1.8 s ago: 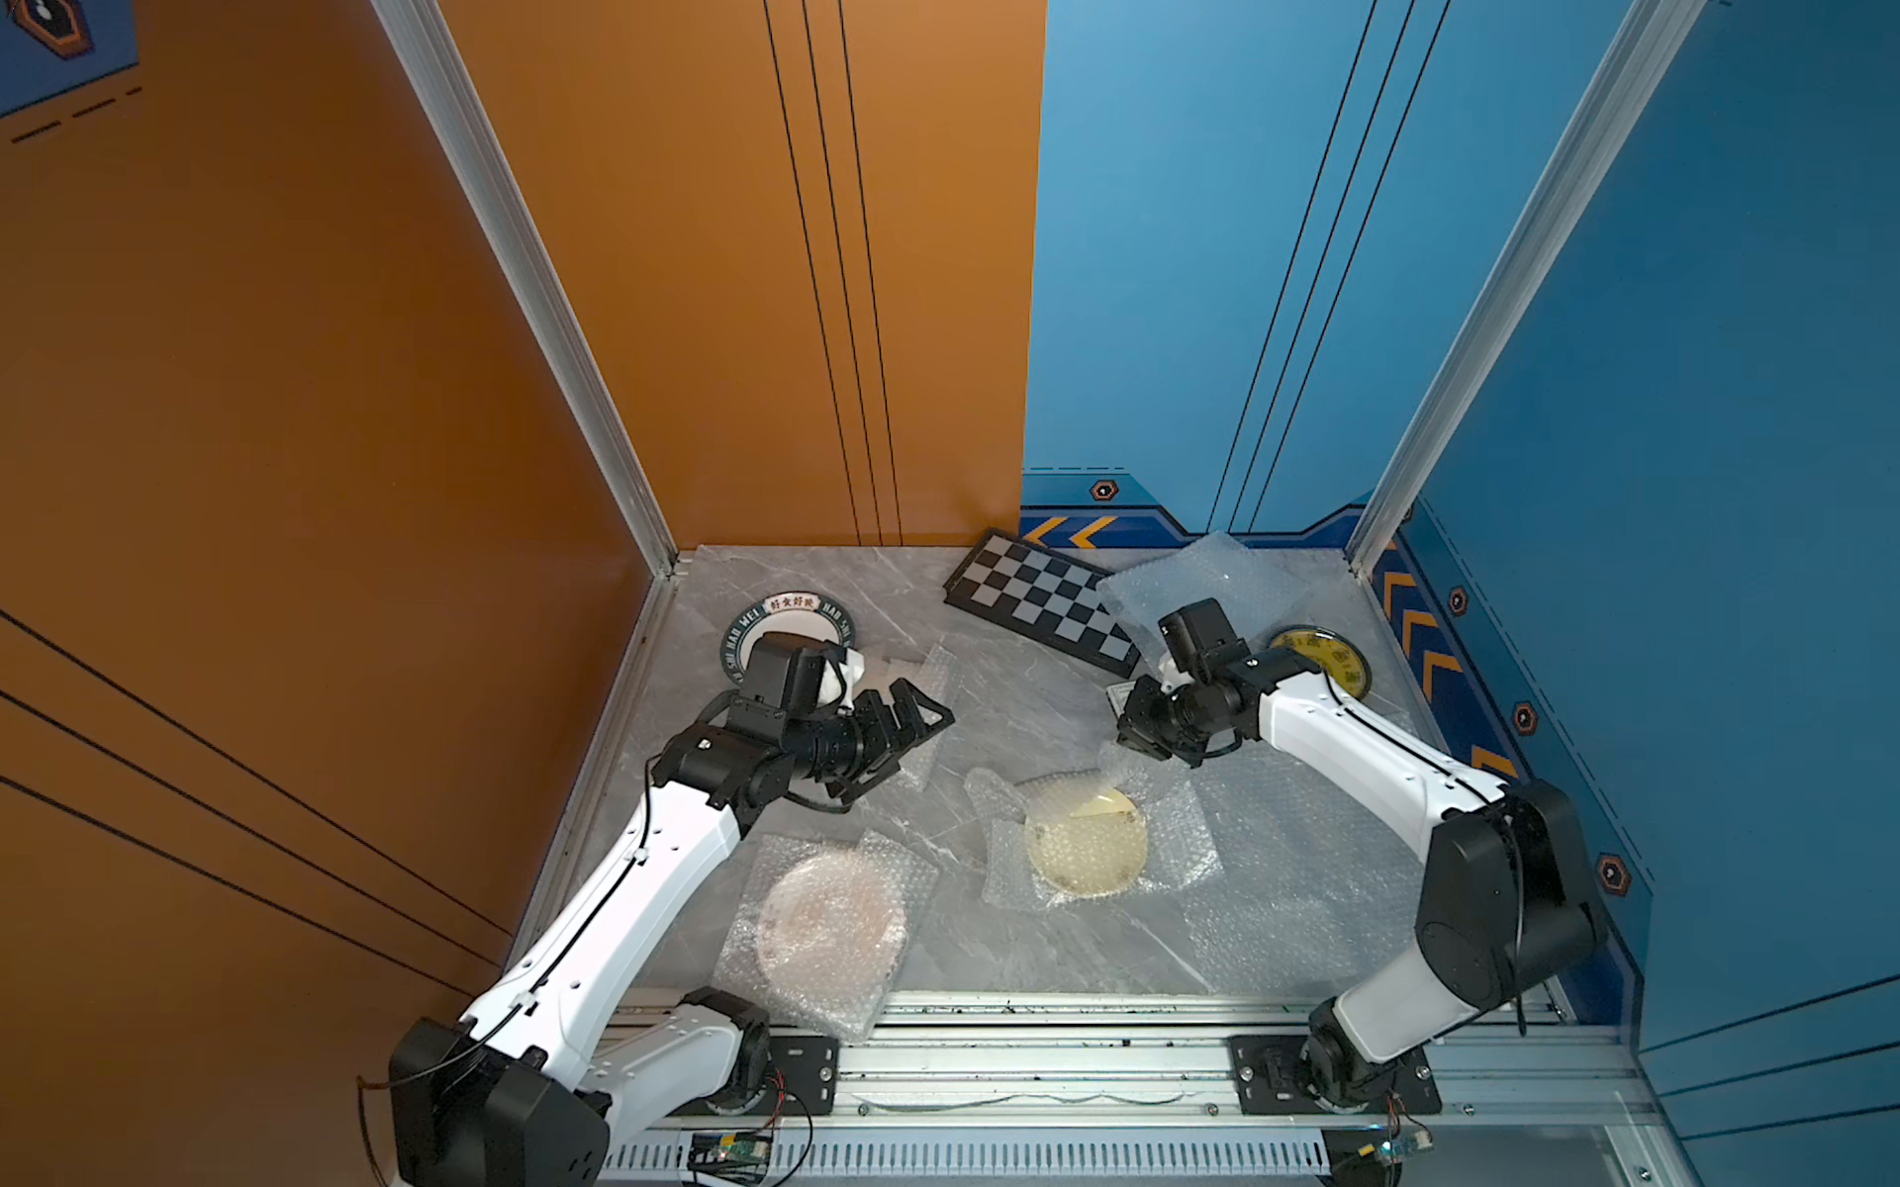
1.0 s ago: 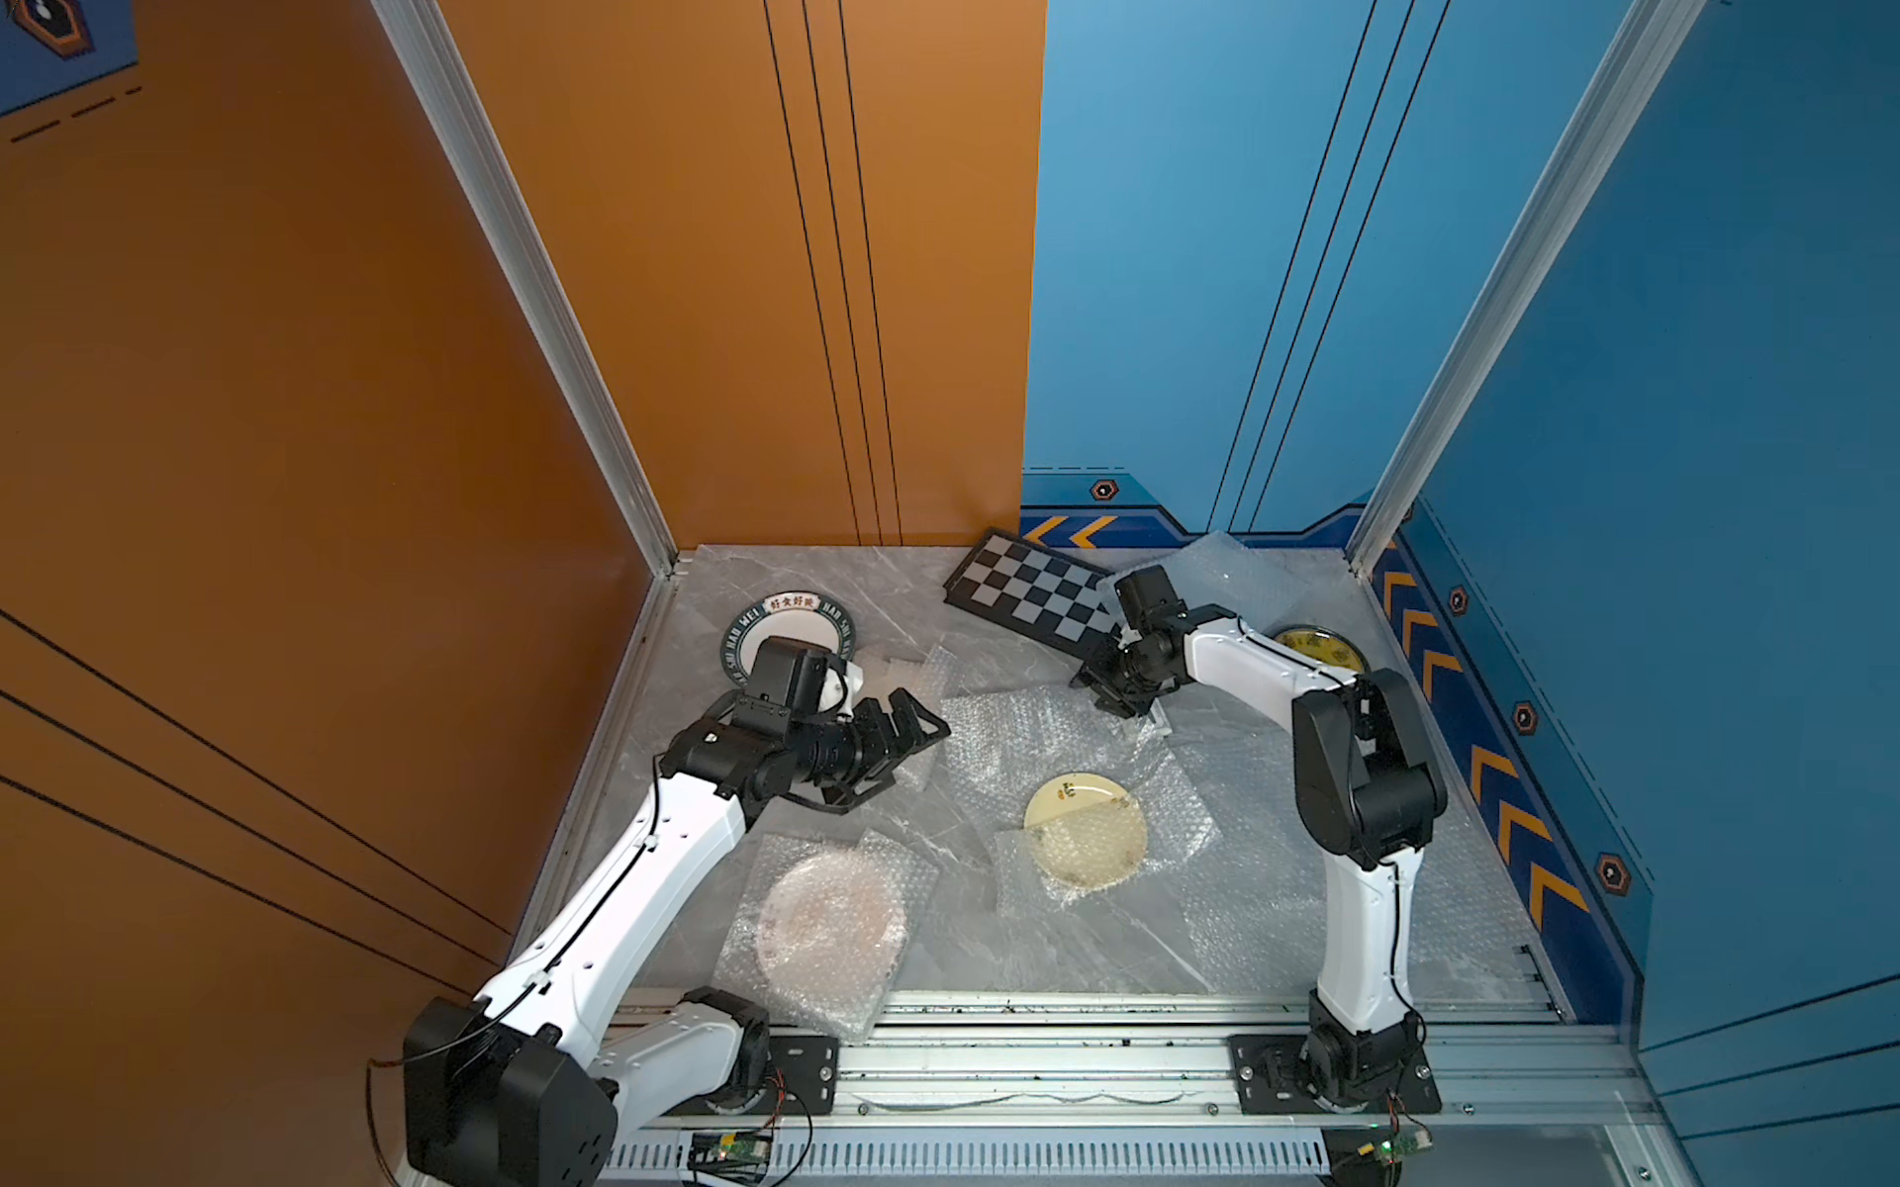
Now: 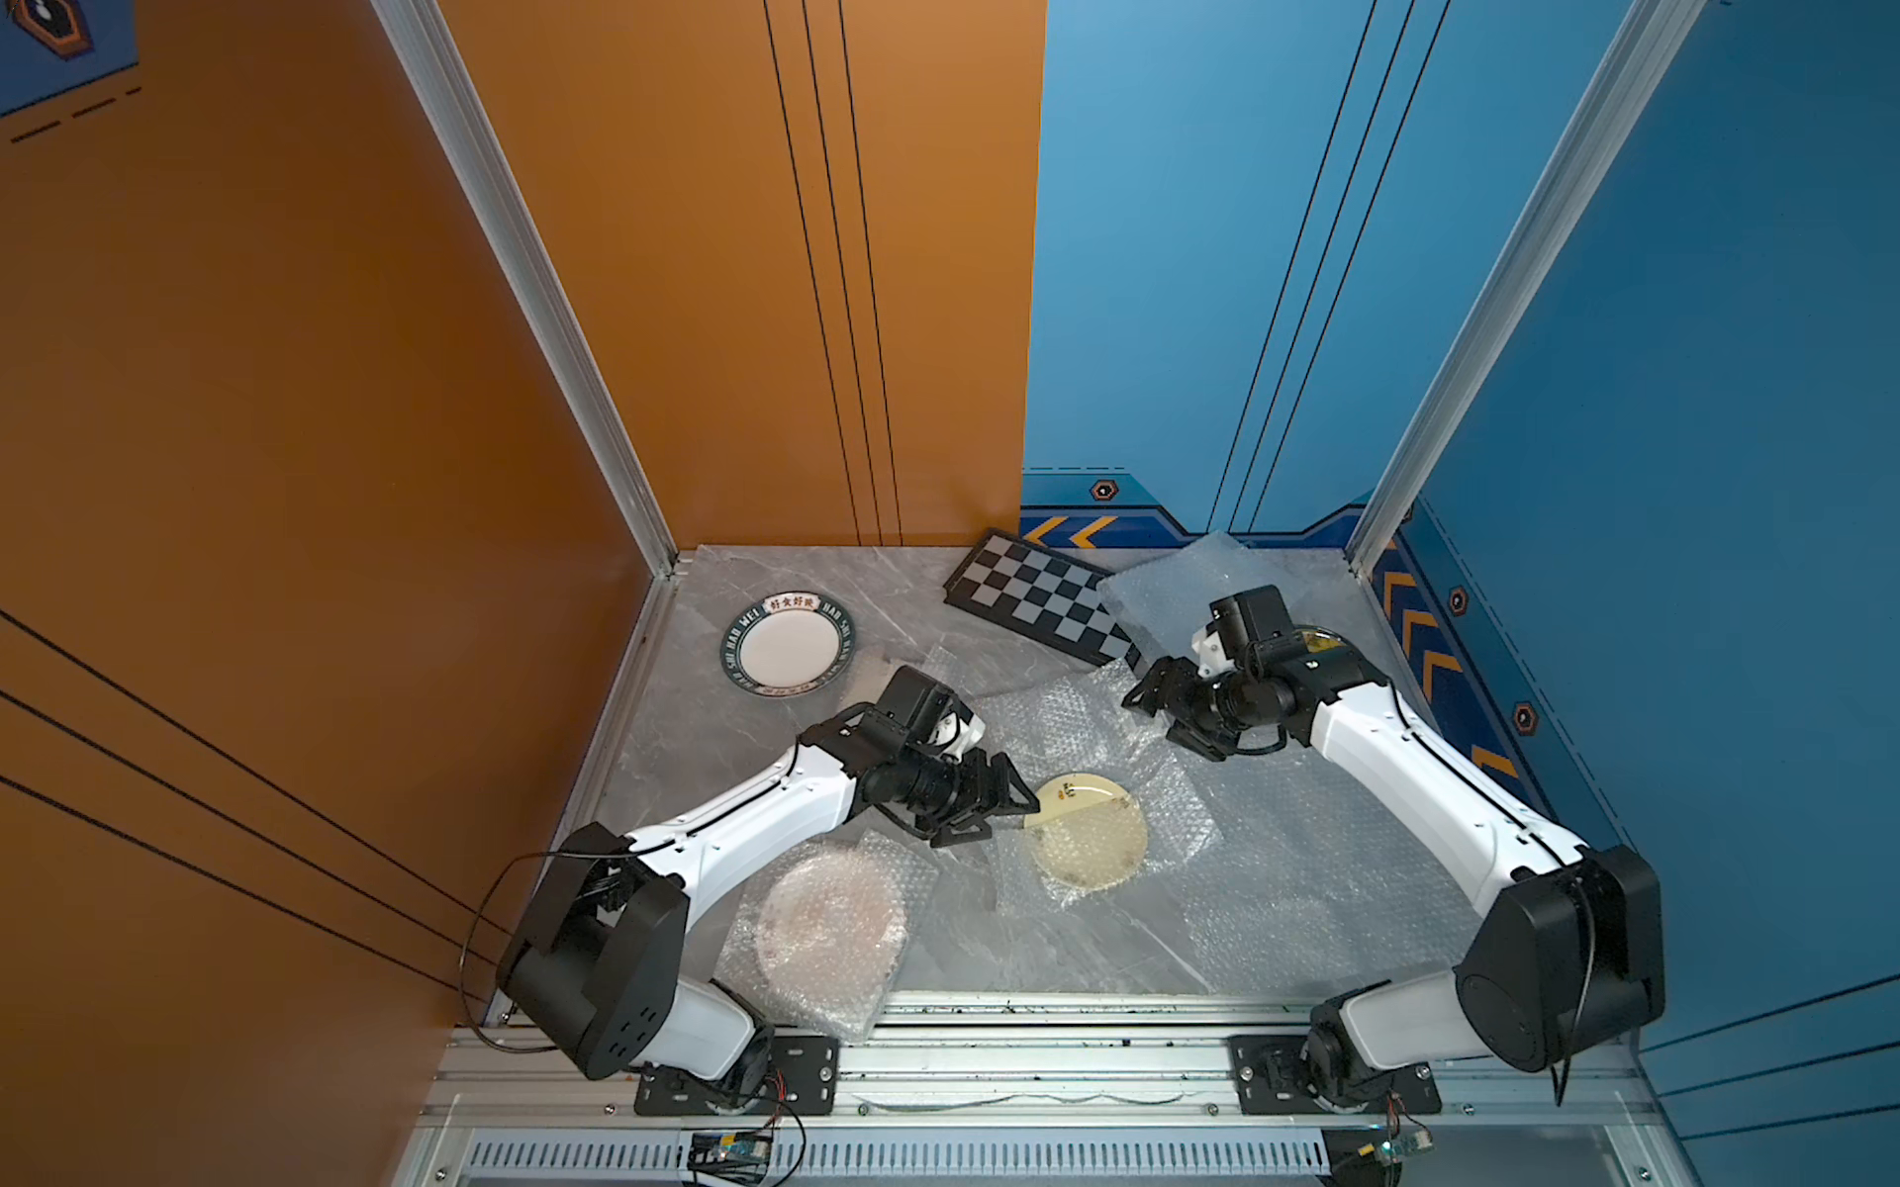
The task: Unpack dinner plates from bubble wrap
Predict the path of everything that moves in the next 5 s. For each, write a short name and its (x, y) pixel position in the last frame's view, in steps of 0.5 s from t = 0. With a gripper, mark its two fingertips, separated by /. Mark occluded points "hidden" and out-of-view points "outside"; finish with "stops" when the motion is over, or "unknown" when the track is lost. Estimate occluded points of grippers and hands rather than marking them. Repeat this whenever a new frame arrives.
bubble wrap sheet: (1084, 789) (1084, 789) (1075, 809) (1070, 827) (1075, 837) stops
robot's left gripper: (995, 831)/(1039, 808) (1026, 862)/(1056, 855) (1083, 908)/(1084, 908) (1069, 990)/(1088, 1013) (1069, 980)/(1099, 1024) (1066, 977)/(1097, 1021) (1045, 959)/(1079, 998) (974, 874)/(1011, 875) (1006, 863)/(1040, 856) (1018, 866)/(1050, 858) (1027, 863)/(1058, 855)
robot's right gripper: (1125, 703)/(1165, 733) (1156, 688)/(1194, 722) (1173, 694)/(1211, 728) (1155, 744)/(1196, 777) (1099, 790)/(1148, 816) (1064, 790)/(1114, 815) (1108, 864)/(1159, 892) (1115, 846)/(1153, 875) (1115, 840)/(1146, 865) (1136, 859)/(1167, 884) (1107, 850)/(1127, 865)

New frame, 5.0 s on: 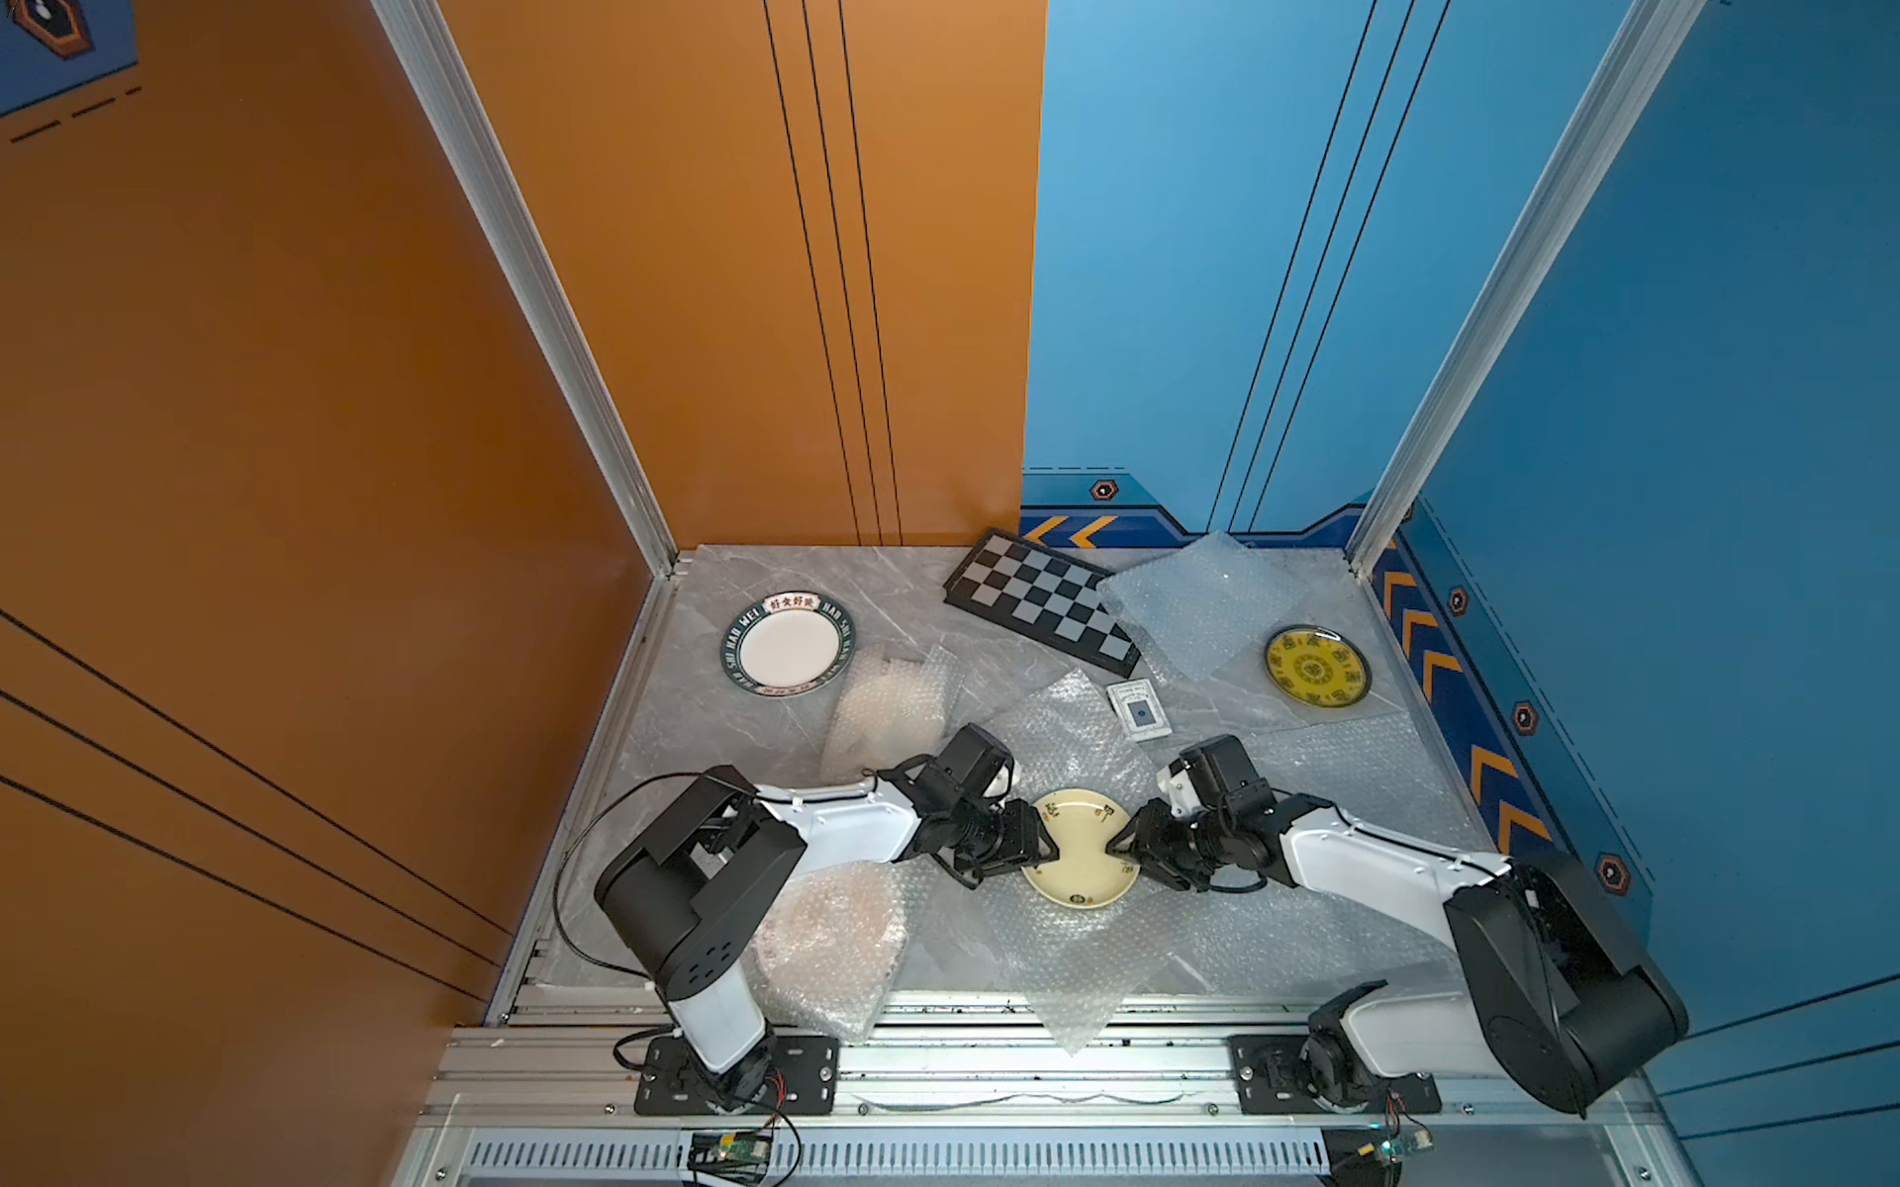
cream plate: (1081, 849) (1099, 821) (1096, 776) (1003, 723) (878, 717) (831, 736) (785, 754) (755, 768) stops
bubble wrap sheet: (1075, 849) (1075, 849) (1075, 849) (1075, 849) (1075, 849) (1075, 849) (1075, 849) (1075, 849) (1075, 849) (1072, 840) (1065, 803)
robot's left gripper: (1027, 863)/(1058, 855) (1026, 853)/(1056, 843) (1002, 794)/(1032, 781) (883, 739)/(913, 718) (784, 782)/(820, 750) stops
robot's right gripper: (1107, 850)/(1127, 865) (1117, 834)/(1122, 837) (1152, 802)/(1155, 805) (1047, 725)/(1050, 728) (858, 721)/(861, 722) (798, 762)/(802, 764) (769, 750)/(792, 762) (773, 695)/(807, 713) (940, 741)/(976, 761) (997, 783)/(1035, 802) (1009, 704)/(1042, 726)

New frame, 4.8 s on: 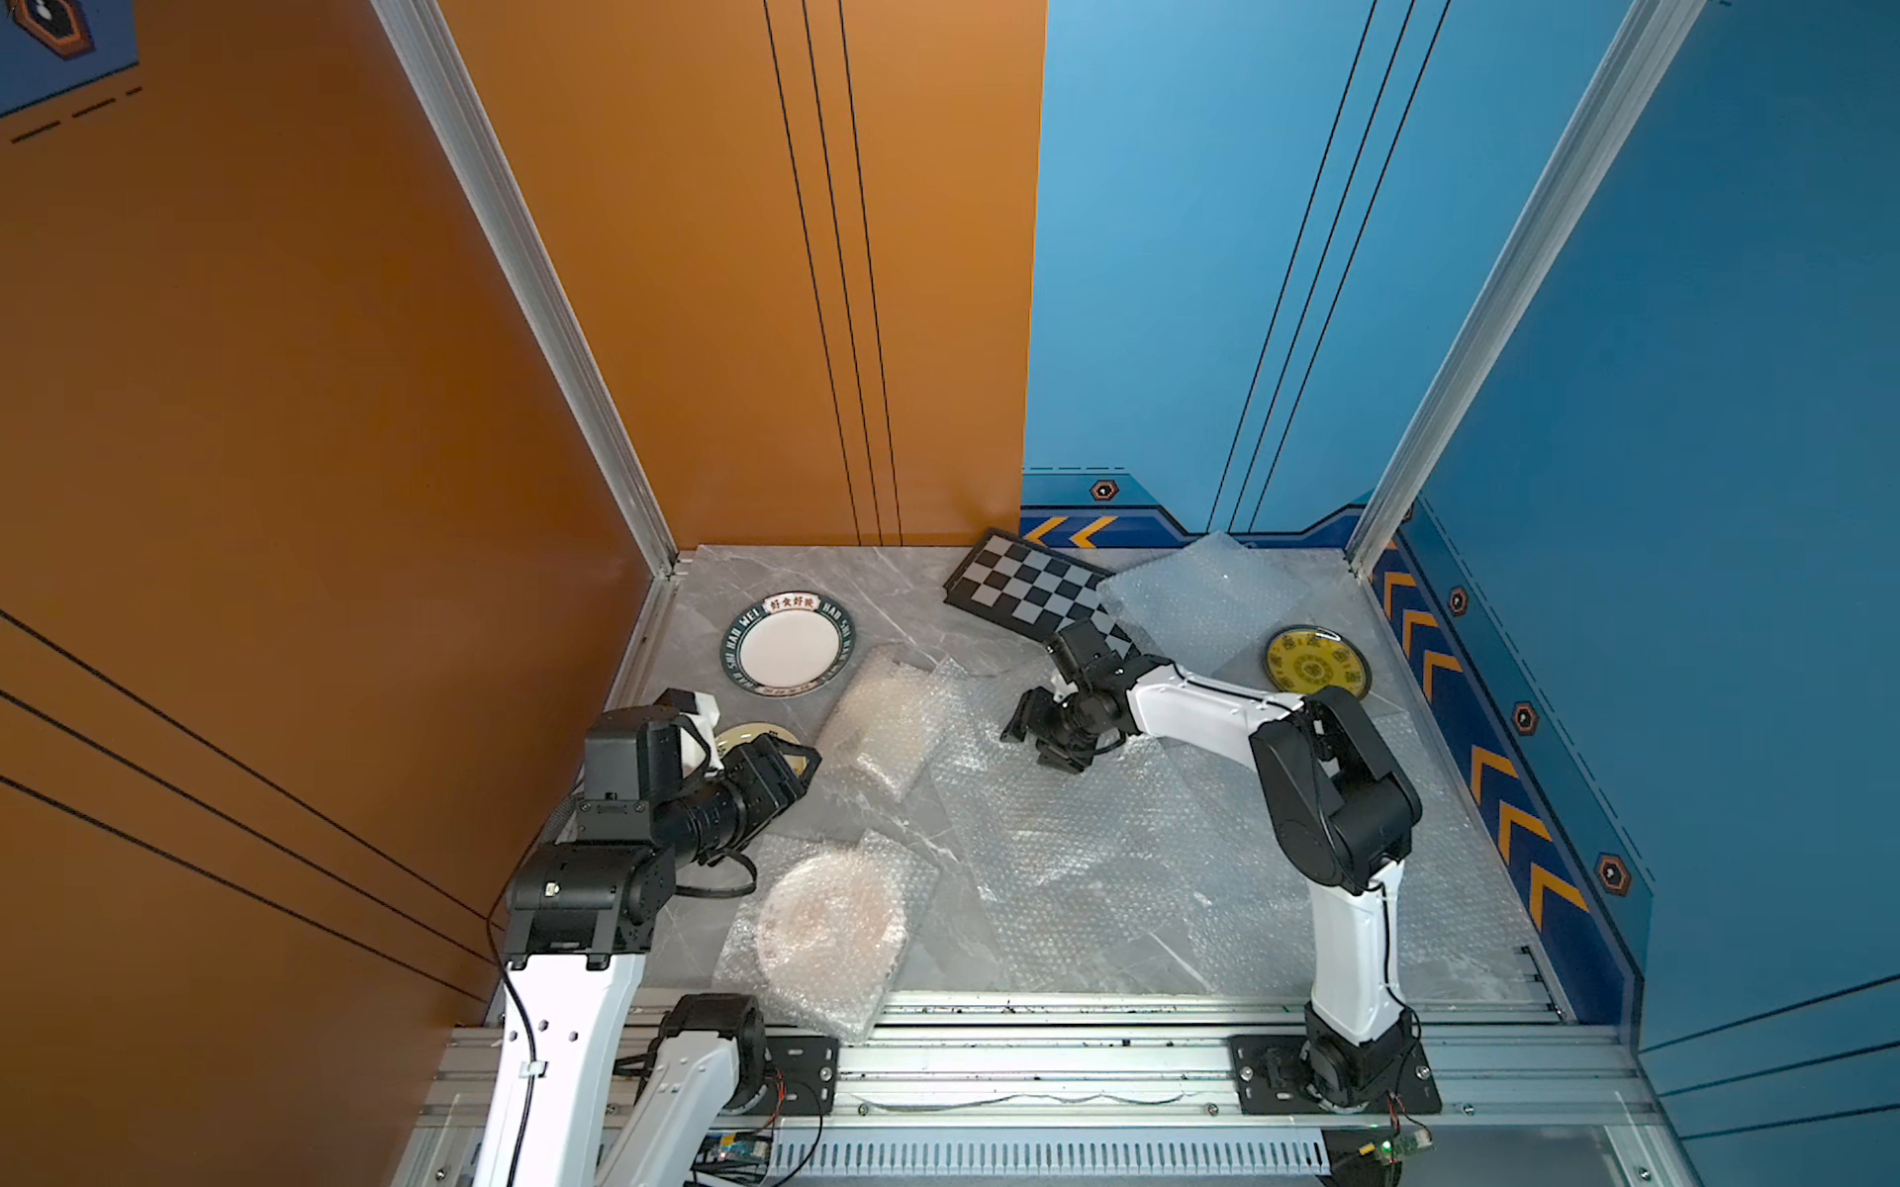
bubble wrap sheet: (1069, 828) (1058, 766) (1048, 703) stops
white plate with orange pattern: (828, 926) (828, 926) (828, 926) (828, 926) (828, 926) (828, 926) (828, 926) (822, 920) (888, 852) (917, 836) (917, 840)
bubble wrap sheet: (825, 929) (825, 929) (825, 929) (825, 929) (825, 929) (825, 929) (825, 929) (816, 923) (885, 852) (913, 833) (914, 837)
robot's left gripper: (780, 790)/(818, 755) (782, 797)/(821, 761) (777, 799)/(819, 760) (777, 817)/(821, 775) (750, 821)/(799, 778) (765, 854)/(811, 810) (767, 851)/(813, 806) (766, 848)/(812, 804) (774, 865)/(821, 822) (784, 906)/(831, 861) (809, 899)/(847, 855)
robot's right gripper: (1004, 737)/(1039, 759) (1015, 649)/(1045, 673) (1007, 605)/(1038, 628) (938, 671)/(982, 687) (903, 915)/(961, 909) (913, 943)/(964, 954) (872, 928)/(914, 941) (877, 905)/(897, 912) (948, 831)/(953, 833) (979, 822)/(1016, 823) (933, 843)/(979, 826)

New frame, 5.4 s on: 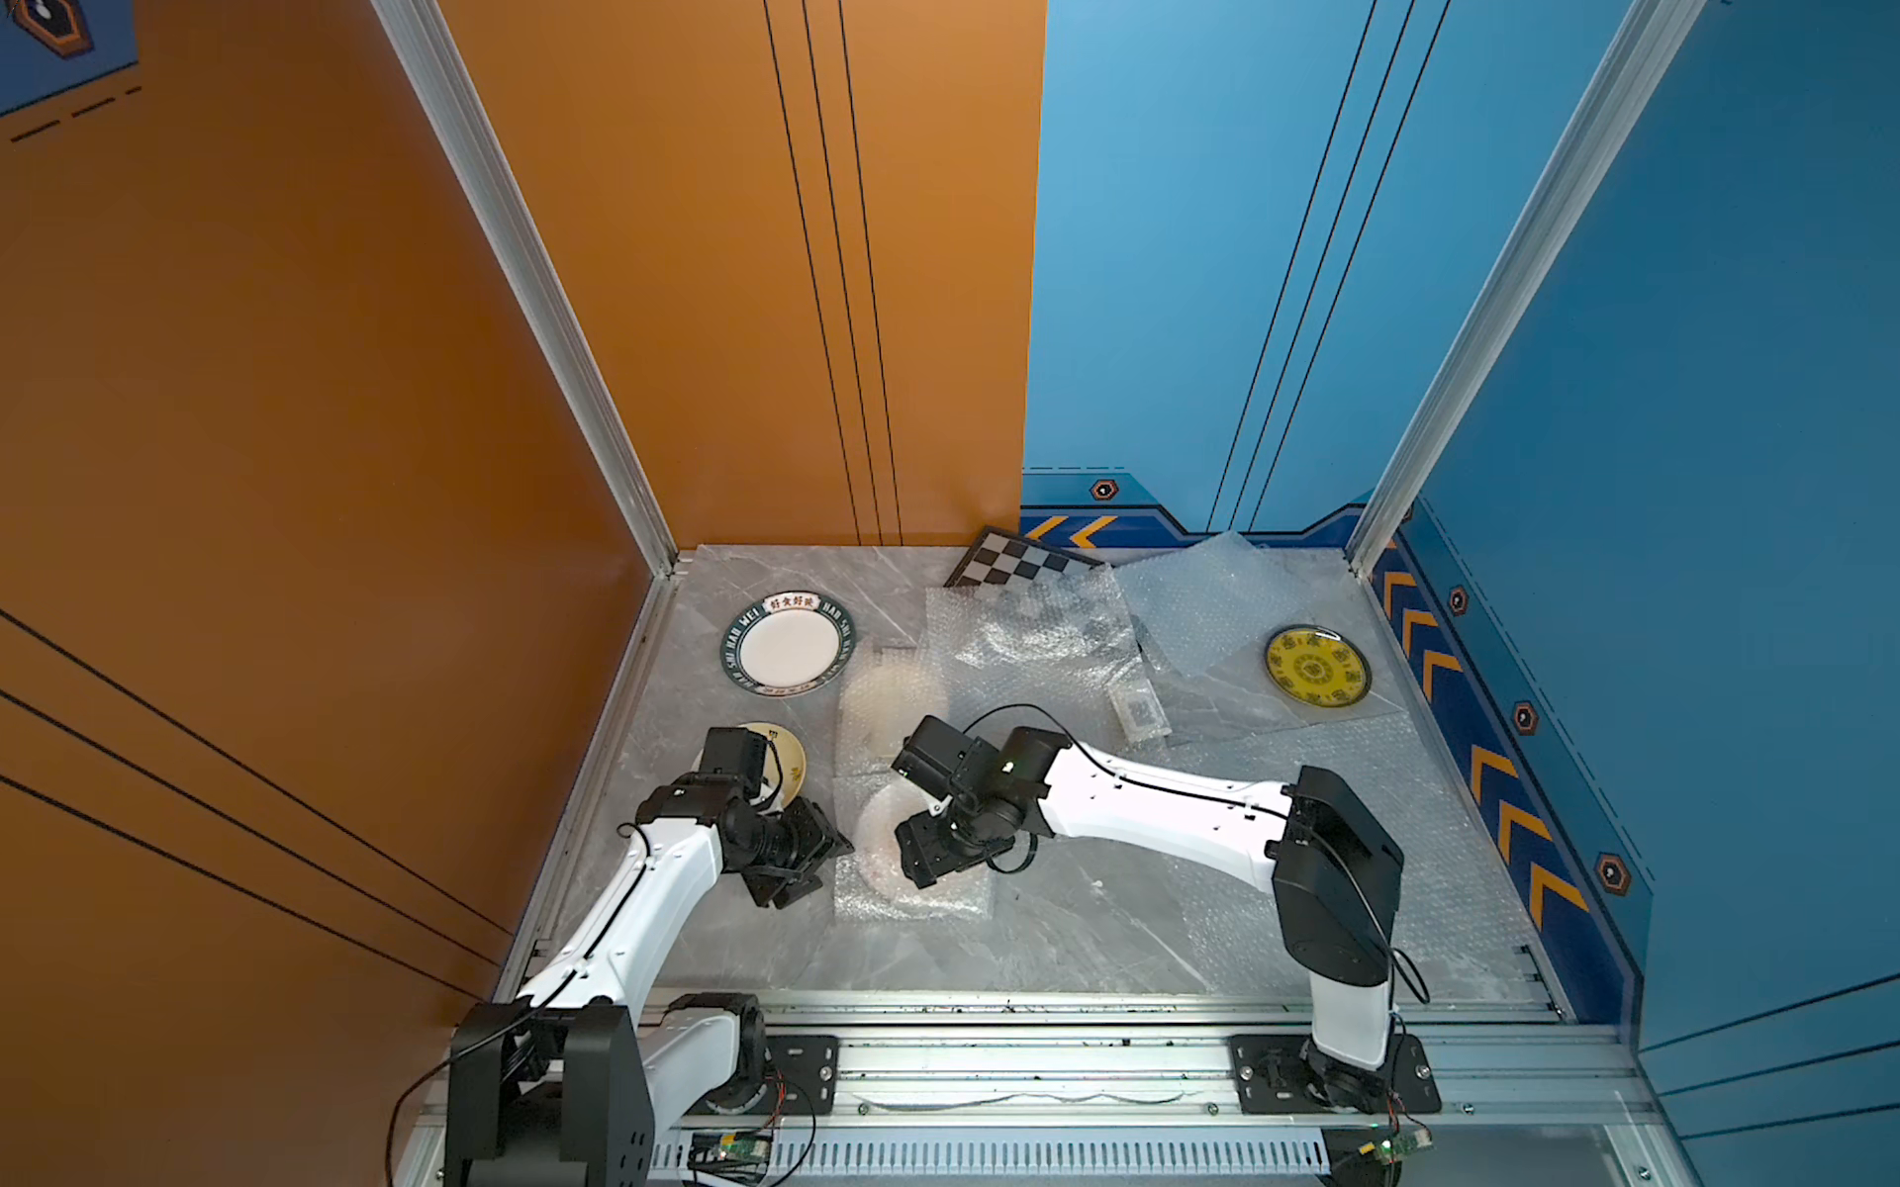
robot's left gripper: (822, 881)/(852, 849) (834, 867)/(854, 843) (828, 850)/(845, 829) (832, 846)/(842, 834) (833, 835)/(834, 835) (837, 834)/(838, 834) (838, 834)/(838, 834) (847, 799)/(848, 798) (887, 777)/(888, 776) (921, 758)/(921, 757) (994, 721)/(999, 716)
robot's right gripper: (906, 871)/(956, 850) (880, 877)/(942, 861) (882, 869)/(945, 858) (874, 871)/(938, 861) (869, 876)/(933, 867) (855, 902)/(882, 895) (861, 909)/(862, 909) (856, 913)/(858, 913) (855, 917)/(857, 916) (944, 890)/(983, 884) (1066, 836)/(1109, 853)

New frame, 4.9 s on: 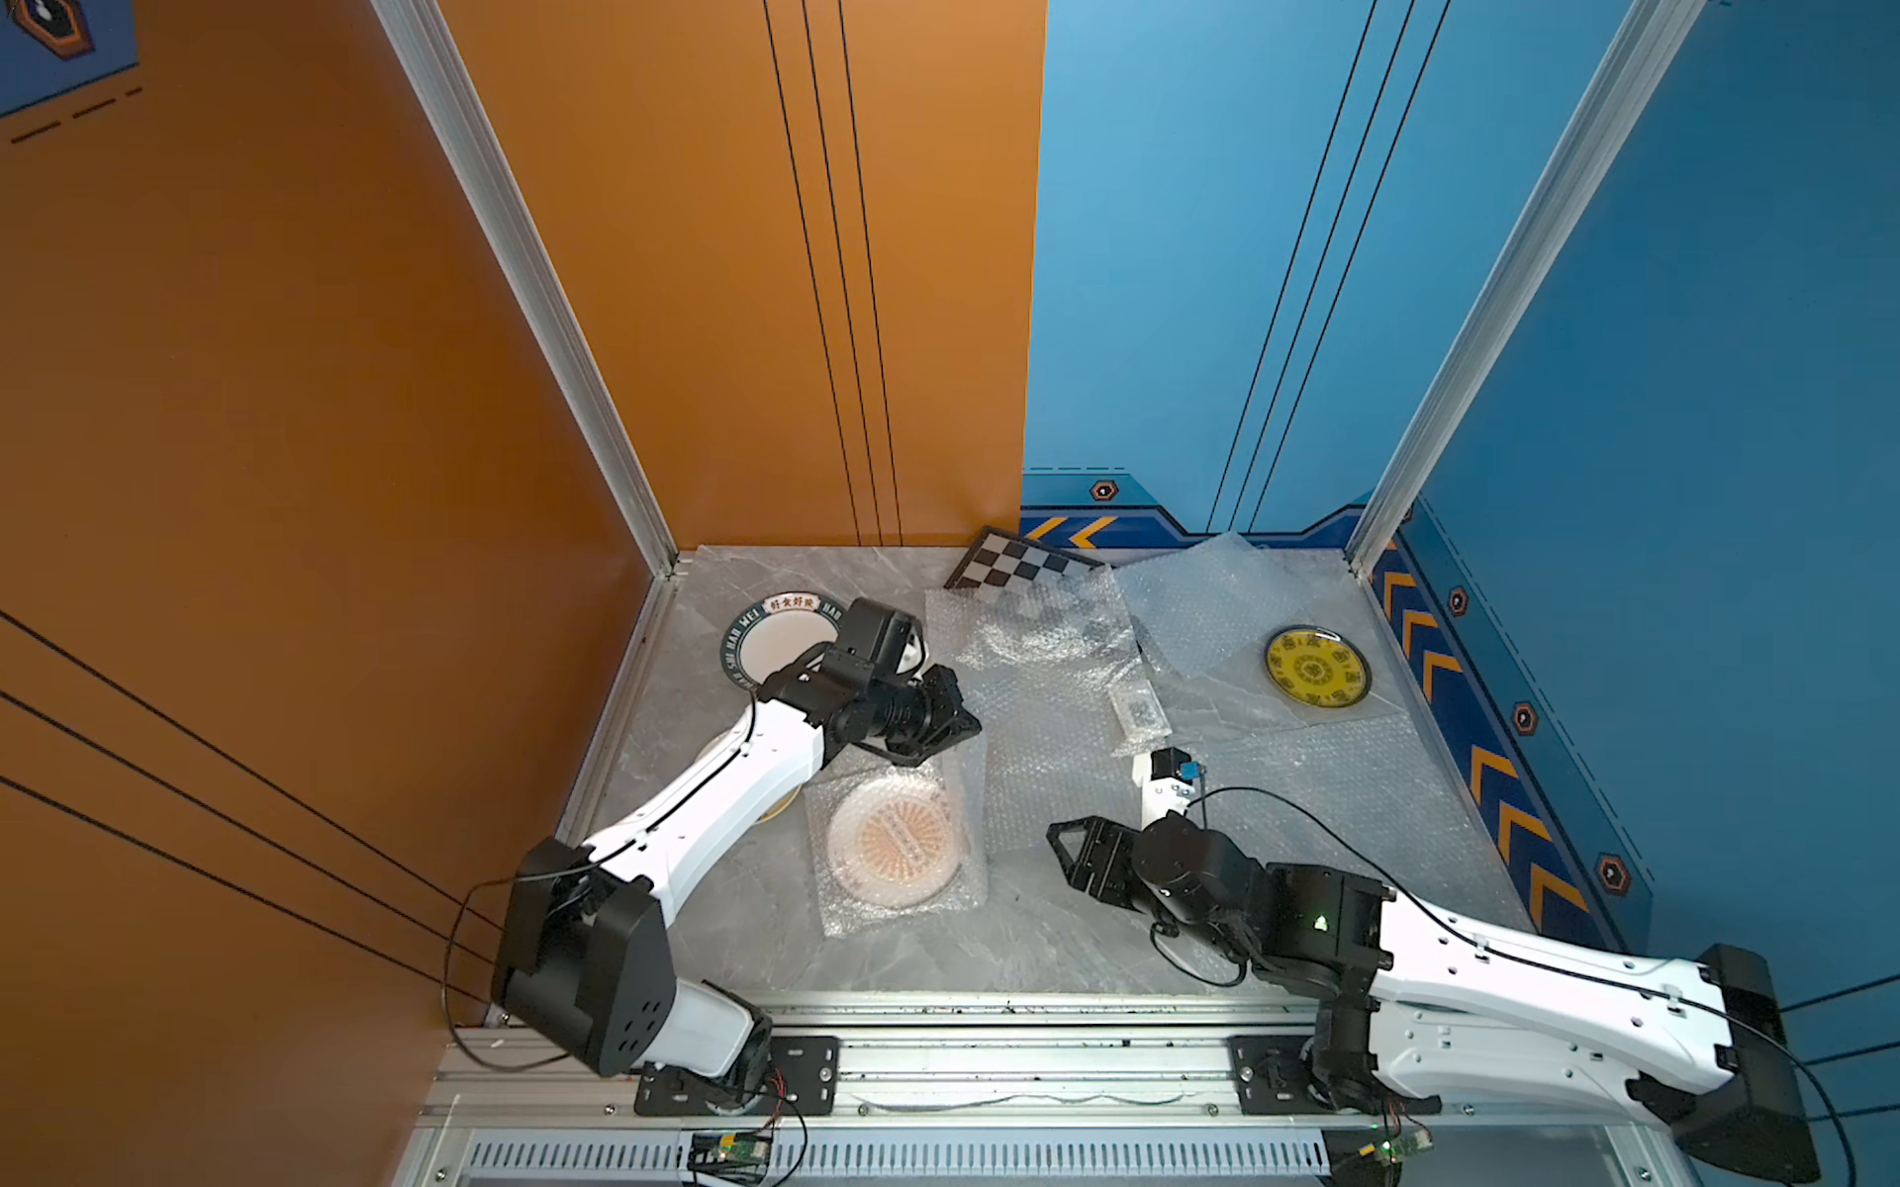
bubble wrap sheet: (899, 834) (917, 822) (962, 813) stops
robot's left gripper: (980, 727)/(981, 726) (1036, 729)/(1079, 694) (1085, 715)/(1142, 683) (1075, 730)/(1133, 699) (1070, 743)/(1129, 712) (1084, 702)/(1143, 669) (1101, 659)/(1161, 627) (956, 663)/(1012, 626) (832, 767)/(905, 747) (814, 863)/(889, 842) (806, 830)/(862, 786)
robot's right gripper: (1050, 832)/(1093, 846) (1116, 824)/(1159, 849) (1084, 826)/(1131, 841) (1017, 809)/(1021, 810) (1014, 828)/(1015, 828) (990, 842)/(991, 842) (978, 850)/(979, 850) (963, 818)/(985, 824) (995, 787)/(1032, 798) (1074, 772)/(1128, 792) (1056, 772)/(1111, 785)

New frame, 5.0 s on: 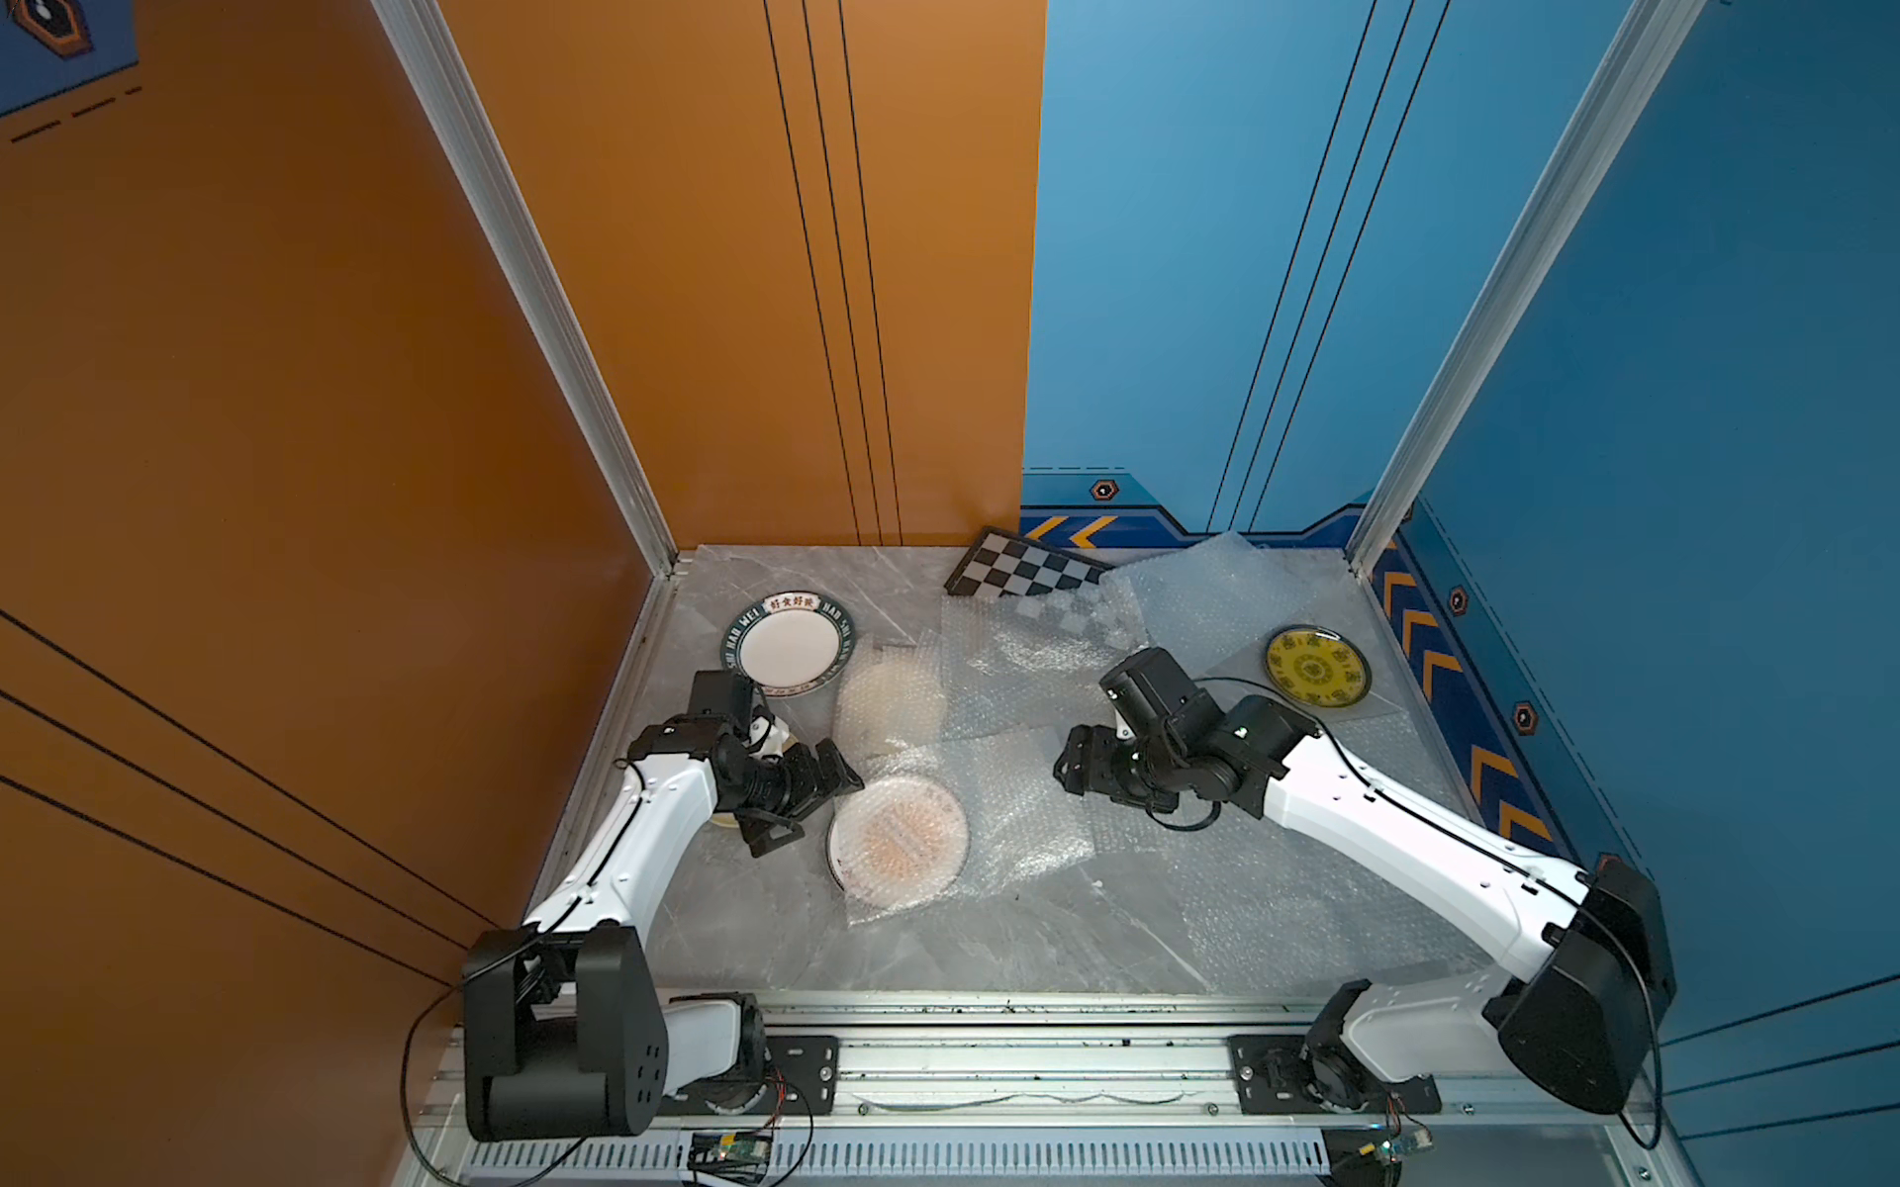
bubble wrap sheet: (962, 822) (962, 822) (962, 822) (962, 822) (962, 822) (968, 822) (974, 825) (977, 849) (980, 856) stops
robot's left gripper: (806, 830)/(862, 786) (821, 801)/(867, 763) (837, 786)/(867, 761) (840, 791)/(870, 765) (844, 794)/(871, 770) (861, 769)/(862, 768) (937, 803)/(938, 803) (996, 937)/(996, 937) (978, 973)/(979, 973) (955, 936)/(976, 933) (878, 863)/(924, 848)
robot's right gripper: (1056, 772)/(1111, 785) (1052, 765)/(1107, 779) (1052, 756)/(1106, 773) (1046, 755)/(1100, 773) (1044, 754)/(1097, 772) (1031, 763)/(1084, 781) (1019, 774)/(1073, 791) (982, 781)/(1037, 797) (956, 852)/(1006, 868) (1011, 868)/(1047, 886) (1051, 879)/(1083, 900)

